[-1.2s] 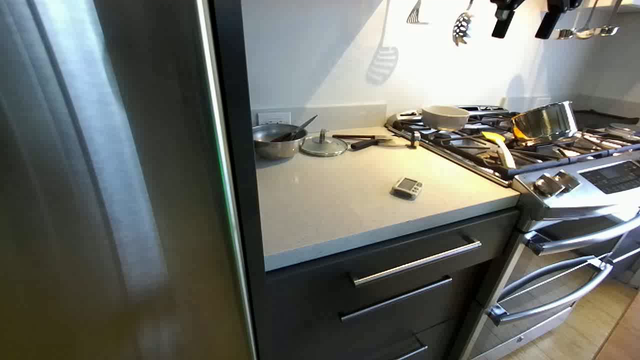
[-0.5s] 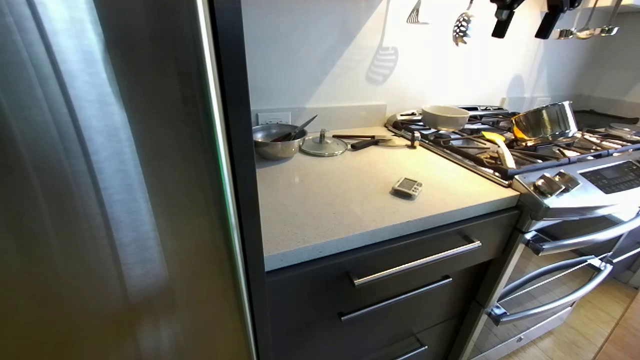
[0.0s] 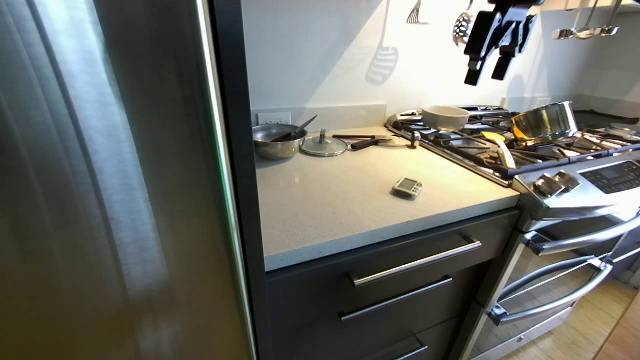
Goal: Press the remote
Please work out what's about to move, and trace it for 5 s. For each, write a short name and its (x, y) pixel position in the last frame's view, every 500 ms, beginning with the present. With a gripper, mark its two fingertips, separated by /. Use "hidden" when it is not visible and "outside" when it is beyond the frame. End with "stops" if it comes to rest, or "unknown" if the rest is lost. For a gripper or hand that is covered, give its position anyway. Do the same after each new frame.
gripper: (495, 80)/(472, 86) (464, 123)/(446, 133) (463, 118)/(446, 129) (455, 135)/(445, 148) (440, 152)/(434, 161) (432, 166)/(430, 168) (426, 176)/(426, 176) (420, 183)/(420, 183) stops

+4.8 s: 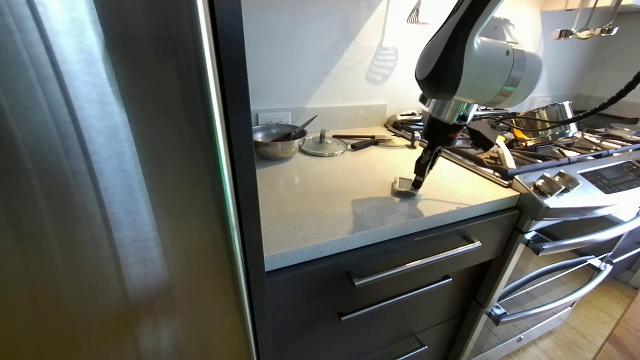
gripper: (416, 187)/(416, 187) (415, 181)/(415, 181) (414, 180)/(414, 180) (415, 184)/(415, 184) (416, 188)/(416, 188) (417, 187)/(416, 187) (416, 176)/(416, 176) (421, 155)/(416, 163) (429, 140)/(421, 153) (433, 125)/(430, 140) (439, 113)/(440, 127)

